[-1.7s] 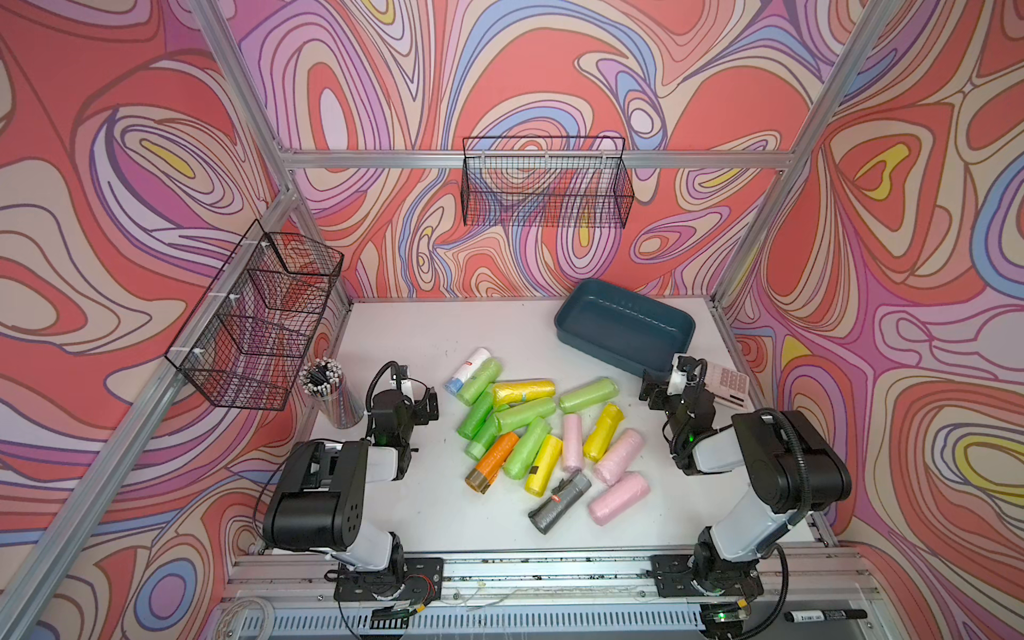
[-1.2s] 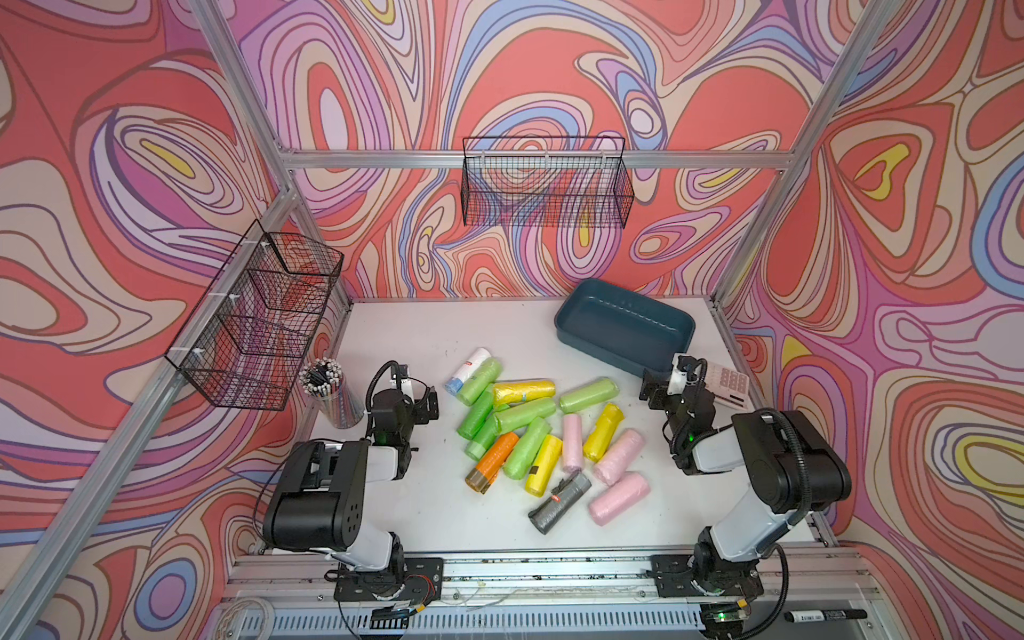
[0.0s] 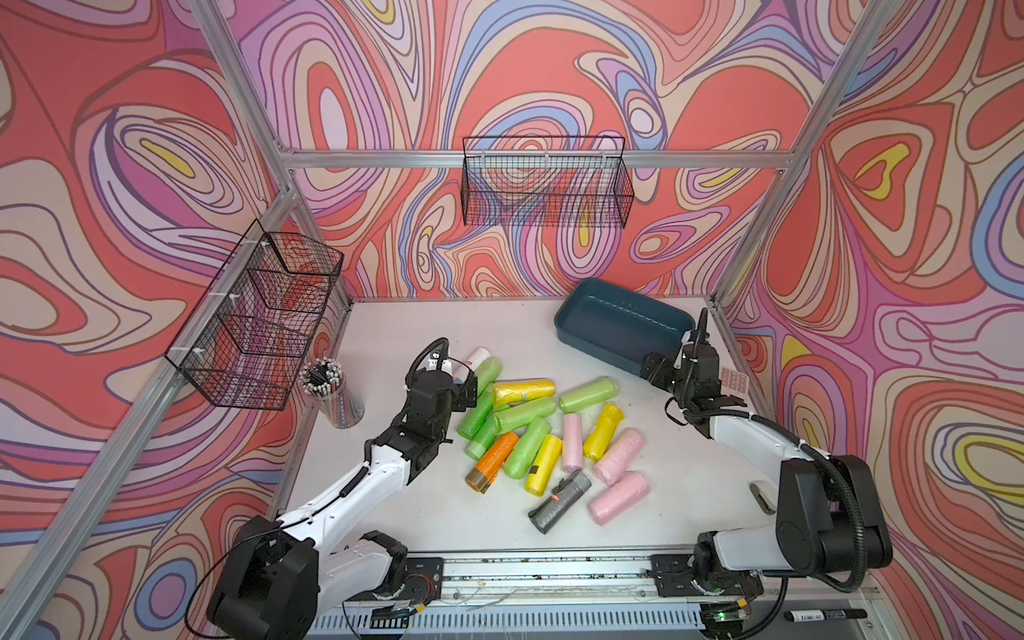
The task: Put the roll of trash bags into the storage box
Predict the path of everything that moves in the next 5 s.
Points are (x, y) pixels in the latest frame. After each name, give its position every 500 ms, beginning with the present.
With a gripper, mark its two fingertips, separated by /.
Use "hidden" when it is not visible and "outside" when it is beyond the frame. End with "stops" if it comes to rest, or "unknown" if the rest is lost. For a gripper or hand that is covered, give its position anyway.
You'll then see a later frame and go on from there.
pink trash bag roll: (619, 456) (619, 456) (619, 456) (619, 456) (618, 456) (615, 450) (613, 446) (624, 437) (621, 373) (631, 363) (640, 353)
robot's left gripper: (428, 370)/(470, 372) (478, 382)/(519, 393) (499, 392)/(537, 405) (503, 394)/(540, 406) (502, 397)/(539, 409) (500, 397)/(538, 408) (500, 397)/(537, 408) (501, 398)/(538, 409) (505, 399)/(542, 408) (520, 393)/(555, 403) (526, 396)/(561, 406)
robot's right gripper: (644, 358)/(674, 372) (636, 396)/(660, 415) (626, 429)/(643, 445) (618, 443)/(632, 457) (617, 445)/(630, 459) (614, 439)/(625, 451) (614, 434)/(622, 442) (624, 424)/(633, 431) (618, 356)/(629, 361) (642, 320)/(652, 325) (643, 331)/(652, 334)

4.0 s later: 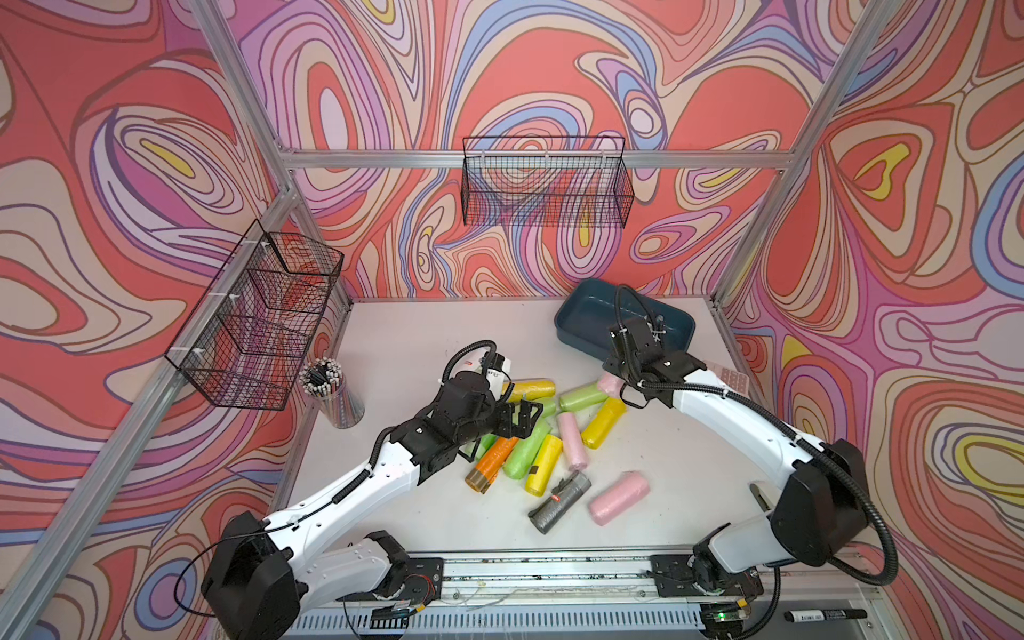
dark teal storage box: (624, 330) (624, 330) (624, 330) (624, 330) (624, 330) (624, 330) (624, 330) (621, 330) (603, 330) (570, 326) (566, 328)
pink trash bag roll: (621, 373) (631, 363) (640, 353) (650, 348) (659, 352) (663, 354) (662, 354) (661, 352) (645, 346) (611, 338) (607, 339)
robot's left gripper: (505, 399)/(542, 408) (520, 393)/(555, 403) (526, 396)/(561, 406) (527, 395)/(561, 404) (522, 390)/(558, 399) (520, 385)/(558, 395) (520, 386)/(558, 396) (520, 385)/(557, 395) (515, 384)/(554, 394) (498, 385)/(538, 394) (499, 392)/(538, 404)
robot's right gripper: (618, 356)/(629, 361) (642, 320)/(652, 325) (643, 331)/(652, 334) (654, 336)/(663, 339) (652, 337)/(676, 346) (673, 342)/(687, 347) (676, 365)/(685, 369) (678, 365)/(678, 365) (661, 357)/(661, 358) (630, 347)/(631, 347) (623, 348)/(650, 353)

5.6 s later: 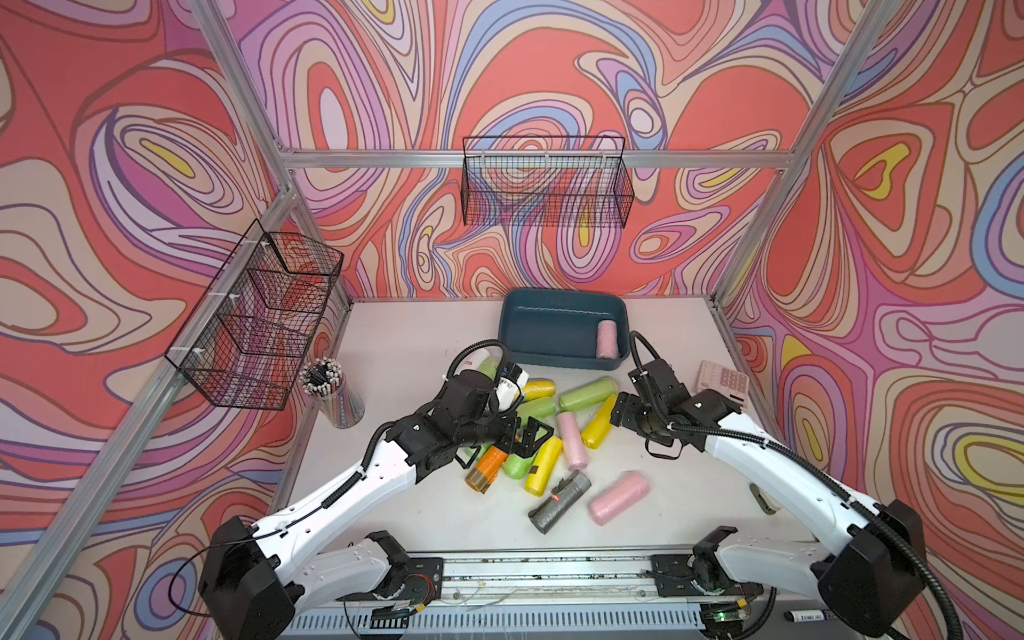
pink trash bag roll: (618, 498) (618, 498) (618, 498) (617, 498) (615, 497) (611, 492) (606, 471) (601, 424) (593, 363) (582, 327) (583, 323)
robot's left gripper: (518, 416)/(552, 433) (518, 417)/(551, 433) (516, 414)/(550, 431) (515, 414)/(549, 430) (514, 413)/(548, 429) (513, 412)/(547, 428) (514, 414)/(548, 429) (517, 408)/(553, 421) (530, 397)/(565, 410) (536, 385)/(571, 395) (538, 381)/(573, 390)
robot's right gripper: (614, 413)/(646, 427) (603, 456)/(638, 473) (603, 476)/(636, 498) (601, 482)/(629, 505) (602, 487)/(626, 508) (605, 486)/(617, 495) (591, 462)/(604, 470) (593, 421)/(605, 427) (586, 350)/(598, 354) (574, 316)/(587, 317) (576, 312)/(588, 313)

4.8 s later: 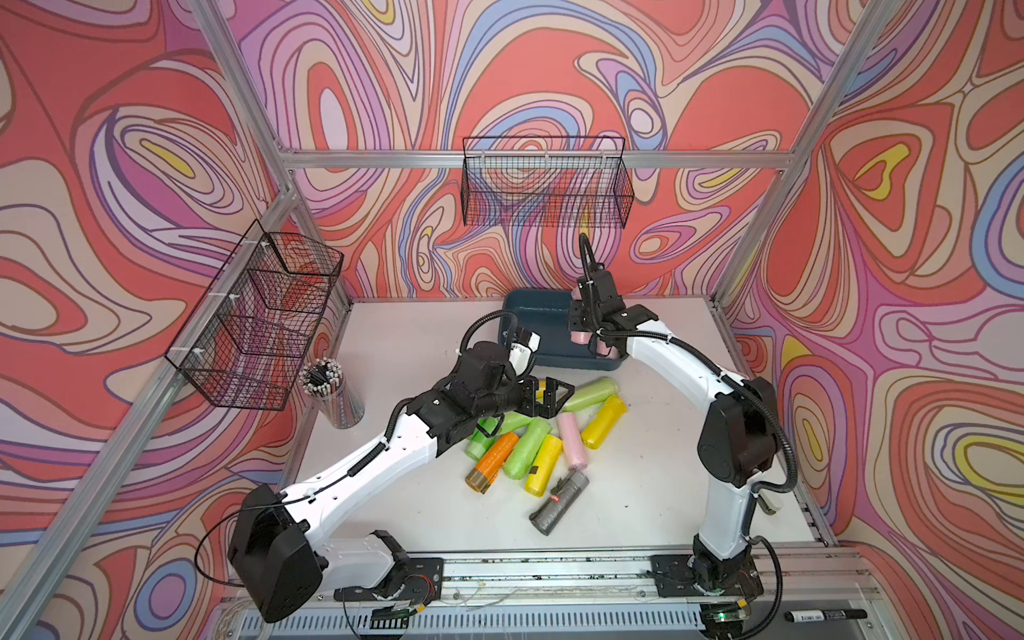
robot's left gripper: (538, 382)/(573, 391) (537, 381)/(572, 388) (535, 386)/(570, 393) (533, 388)/(568, 394) (527, 388)/(562, 395) (515, 389)/(553, 397) (511, 390)/(549, 399) (508, 395)/(546, 404) (506, 406)/(544, 415) (505, 413)/(544, 422) (508, 415)/(544, 425)
robot's right gripper: (575, 311)/(587, 312) (576, 317)/(588, 318) (583, 328)/(595, 329) (588, 331)/(599, 332) (586, 330)/(603, 332) (580, 312)/(612, 317) (596, 317)/(633, 324) (606, 350)/(642, 357) (612, 392)/(645, 398) (607, 416)/(637, 423) (603, 414)/(632, 422)

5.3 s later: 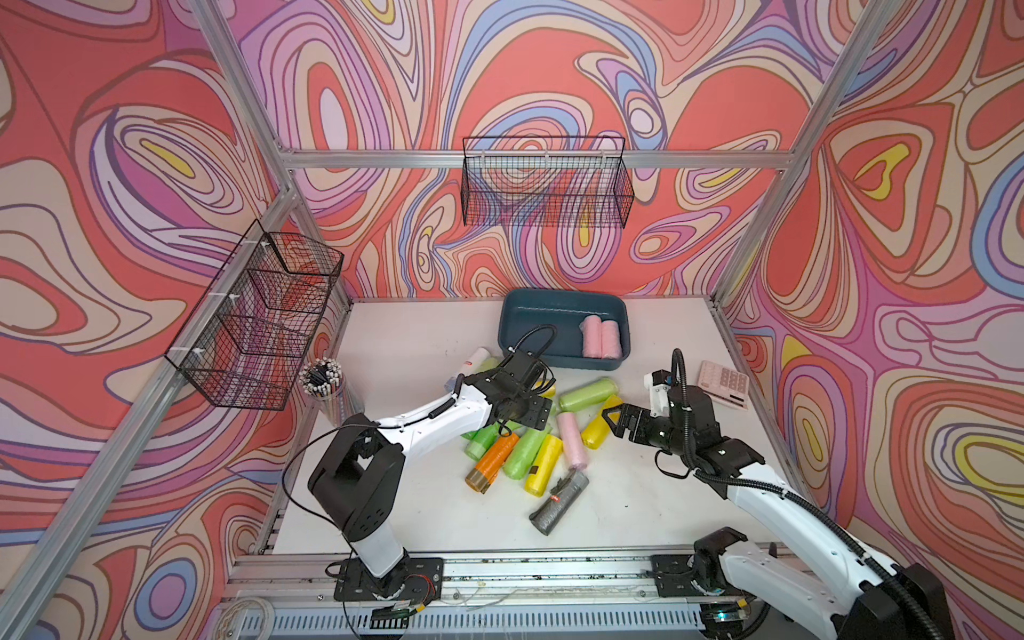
light green trash bag roll: (526, 413) (526, 413) (526, 413) (530, 413) (531, 415) (533, 409) (535, 400) (550, 380) (566, 361) (579, 347) (587, 334)
robot's left gripper: (513, 403)/(545, 415) (513, 408)/(542, 420) (516, 410)/(545, 422) (524, 417)/(546, 425) (527, 422)/(541, 427) (527, 419)/(539, 423) (533, 405)/(545, 409) (545, 387)/(557, 390) (564, 363)/(576, 365) (577, 348)/(589, 350) (583, 339)/(595, 341)

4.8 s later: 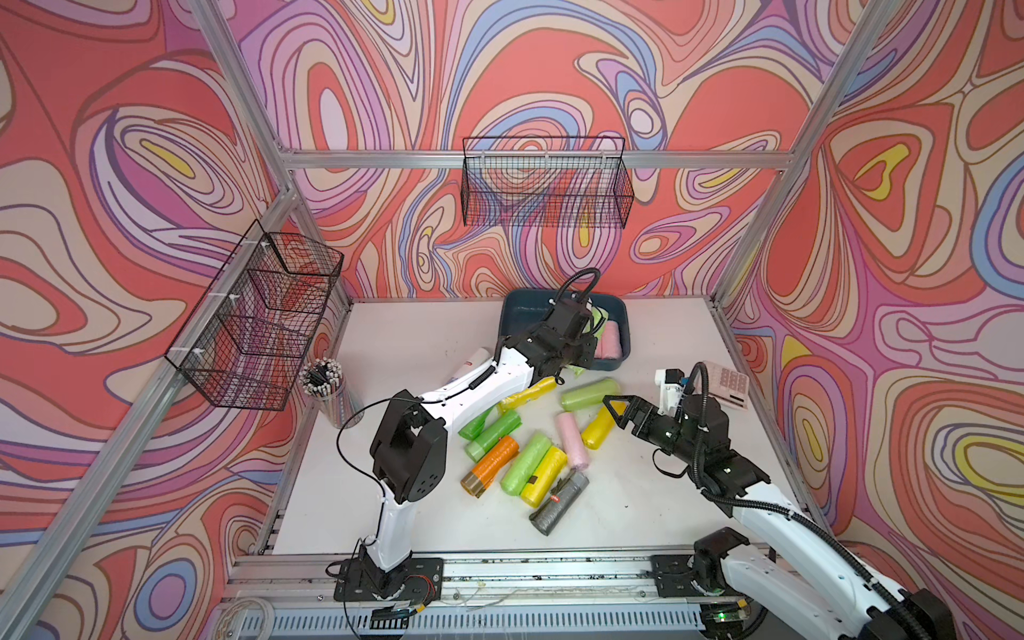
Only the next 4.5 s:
robot's left gripper: (583, 343)/(595, 346) (584, 330)/(595, 331) (584, 326)/(595, 326) (579, 327)/(589, 326) (578, 325)/(587, 324) (573, 336)/(587, 335) (565, 333)/(595, 332) (552, 325)/(588, 325) (513, 347)/(552, 347) (474, 390)/(514, 389)
robot's right gripper: (605, 398)/(625, 409) (609, 396)/(628, 406) (611, 397)/(630, 408) (611, 396)/(630, 407) (611, 397)/(630, 409) (608, 400)/(627, 413) (609, 401)/(632, 416) (611, 400)/(635, 416) (609, 404)/(634, 419) (610, 419)/(630, 431)

